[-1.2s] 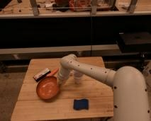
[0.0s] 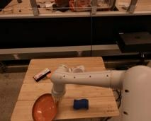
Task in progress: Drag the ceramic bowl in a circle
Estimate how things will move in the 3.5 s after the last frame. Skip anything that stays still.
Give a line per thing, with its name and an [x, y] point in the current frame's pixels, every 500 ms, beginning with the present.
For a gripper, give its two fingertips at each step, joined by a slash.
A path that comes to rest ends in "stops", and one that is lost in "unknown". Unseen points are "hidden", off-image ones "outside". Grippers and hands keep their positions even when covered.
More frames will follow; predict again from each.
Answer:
orange ceramic bowl: [45, 109] [44, 104] [44, 99] [43, 94] [48, 99] [48, 105] [44, 110] [41, 109]
robot's right gripper: [57, 102]/[56, 103] [49, 100]/[48, 100] [48, 92]/[47, 92] [54, 90]/[53, 90] [62, 93]/[61, 93] [60, 103]/[59, 104] [56, 103]/[55, 104] [52, 101]/[51, 101]

